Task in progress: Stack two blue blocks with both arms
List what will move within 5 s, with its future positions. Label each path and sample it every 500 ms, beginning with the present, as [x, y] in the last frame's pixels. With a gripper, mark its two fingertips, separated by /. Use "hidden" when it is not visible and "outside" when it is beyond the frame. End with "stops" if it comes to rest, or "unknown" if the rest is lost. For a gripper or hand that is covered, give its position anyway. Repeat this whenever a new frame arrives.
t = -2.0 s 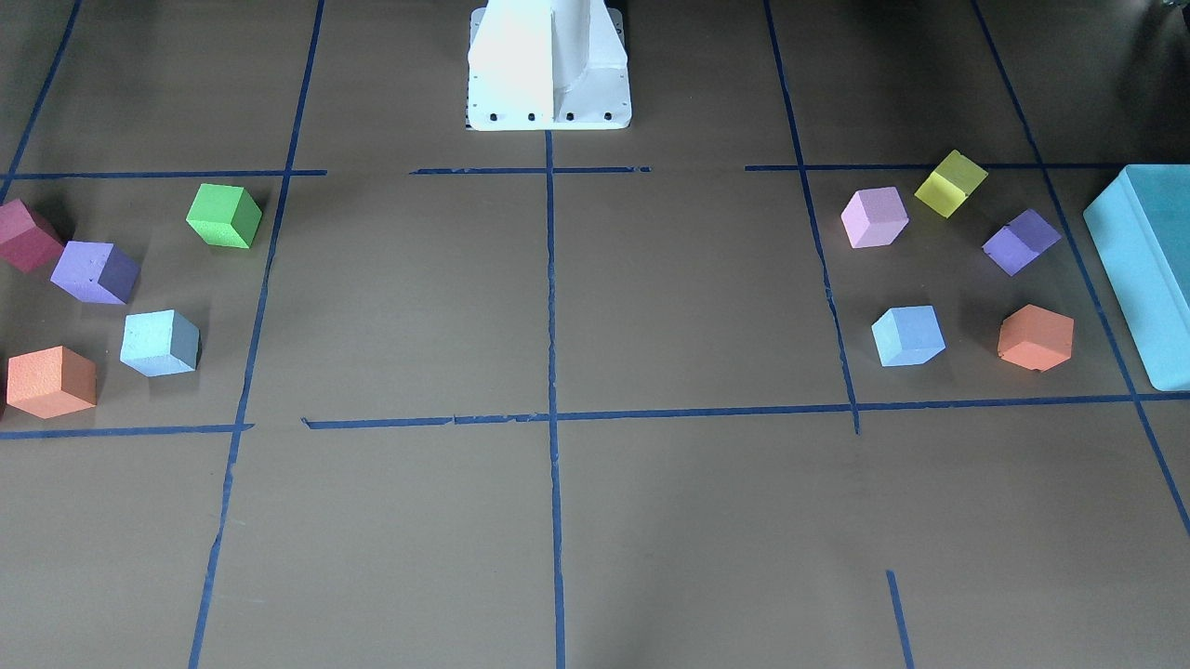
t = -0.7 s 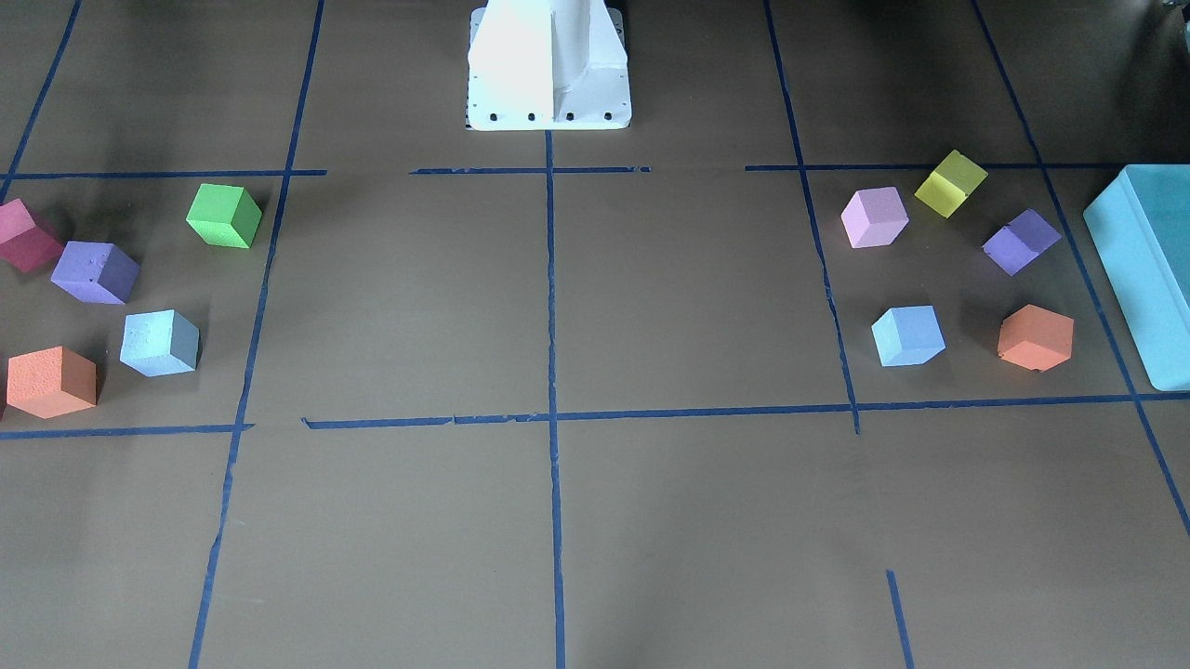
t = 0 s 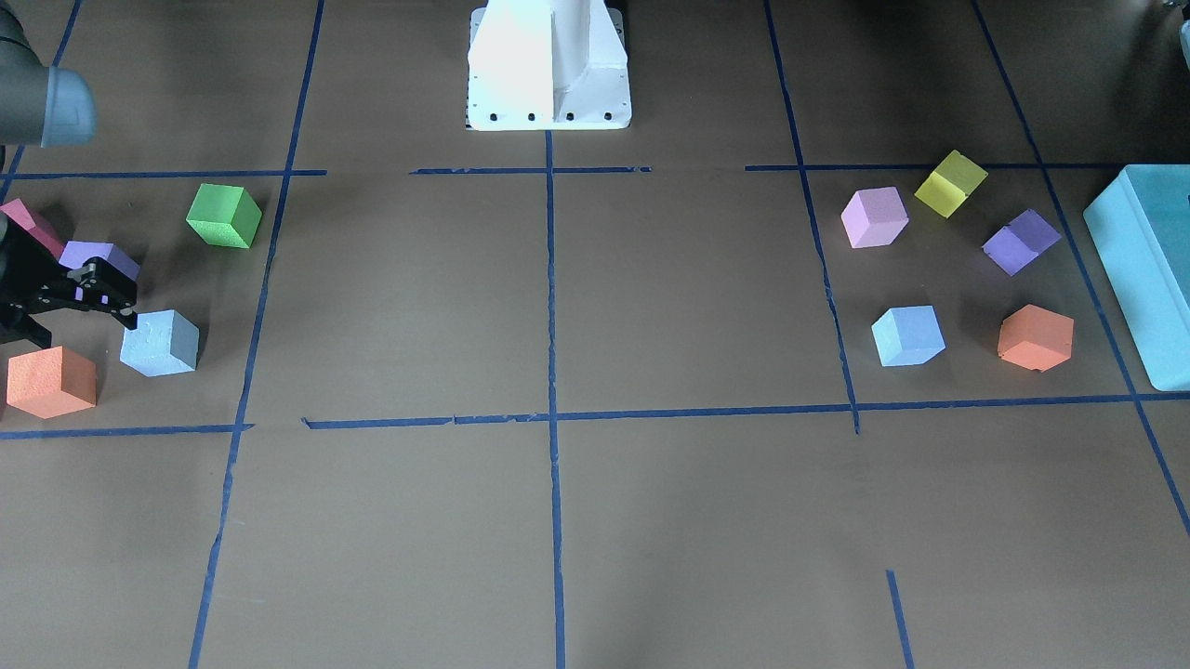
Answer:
light blue block: [160, 342] [160, 342] [160, 342] [182, 345] [228, 352] [274, 358] [355, 355] [452, 347] [549, 339] stops
robot's right gripper: [132, 324]/[53, 342] [152, 328]/[76, 341] [170, 336]/[98, 350] [185, 335]/[114, 349] [188, 339]/[129, 350] [251, 355]/[210, 362] [451, 355]/[413, 356] [570, 338]/[533, 336] [589, 335]/[526, 332] [592, 337]/[523, 336] [486, 337]/[408, 341]

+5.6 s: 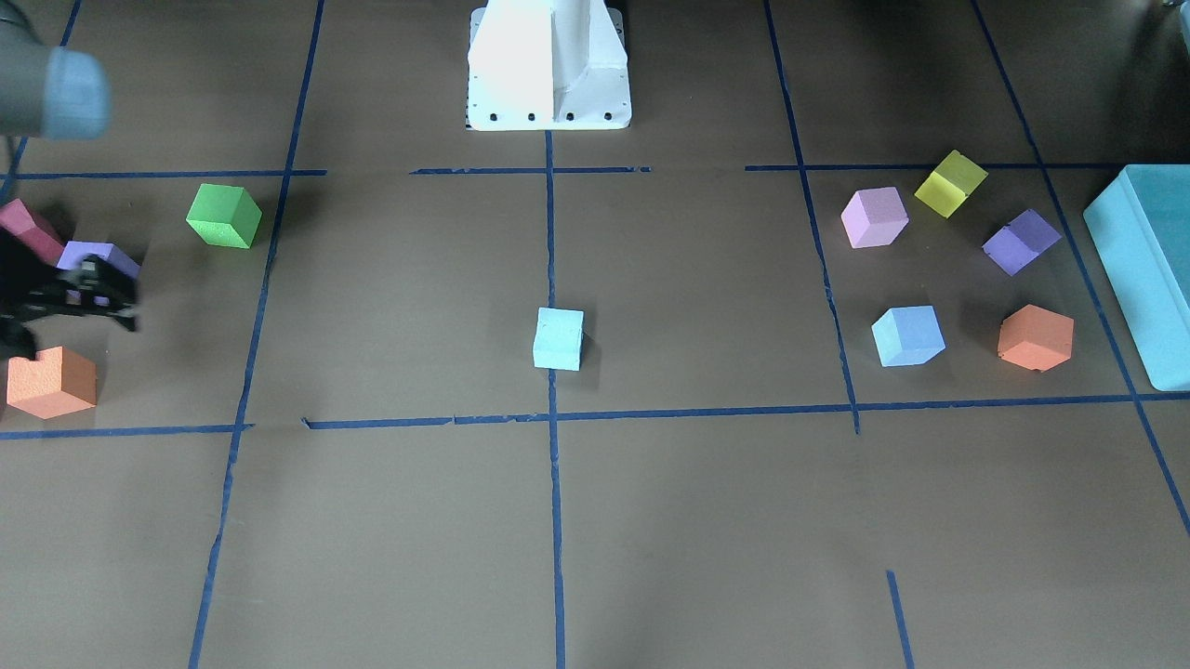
light blue block: [907, 336] [907, 336] [907, 336] [907, 336] [907, 336] [907, 336] [903, 336] [896, 336] [795, 336] [667, 334] [599, 324]
robot's left gripper: outside outside outside/[1131, 238] [1070, 293]/[1005, 279] [981, 323]/[918, 320] [951, 326]/[889, 324] [933, 333]/[873, 332] [912, 339]/[872, 338] [857, 345]/[821, 342] [684, 334]/[644, 333] [578, 324]/[539, 323]
robot's right gripper: [133, 325]/[43, 351] outside outside stops

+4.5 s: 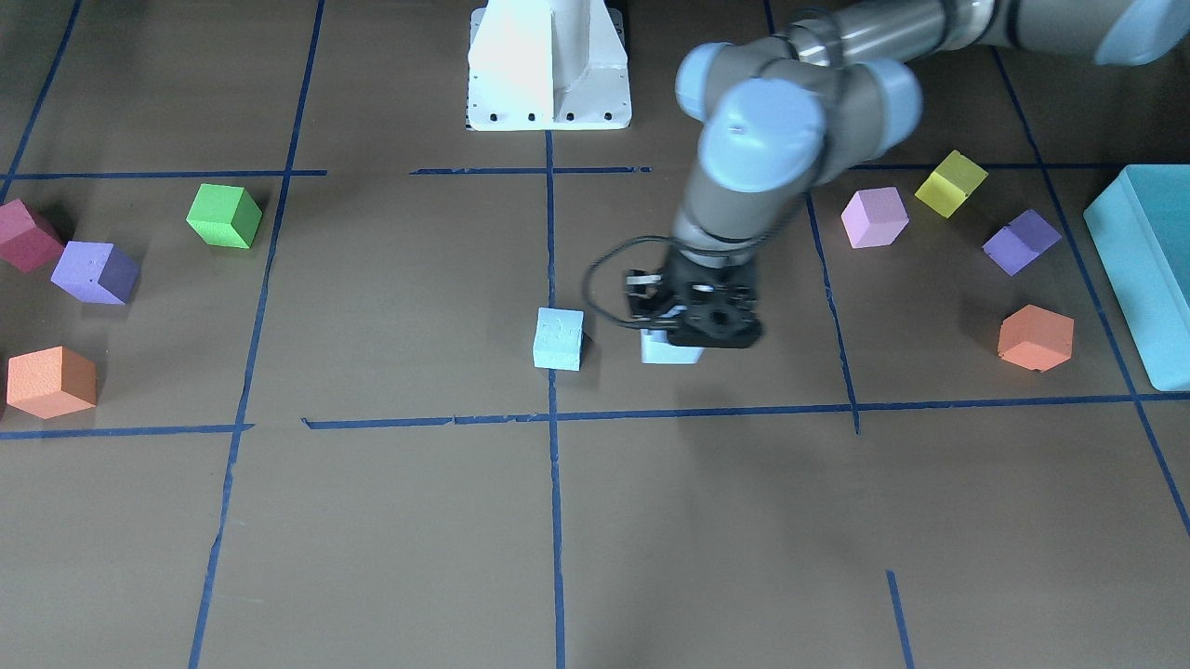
light blue block: [671, 334] [604, 325] [558, 317] stops
robot's left gripper: [697, 334]/[656, 333] [581, 325]/[541, 324] [575, 321]/[536, 319] [584, 312]/[519, 307] [646, 298]/[571, 291] [919, 297]/[839, 277] [1154, 271]/[1078, 244] outside outside stops

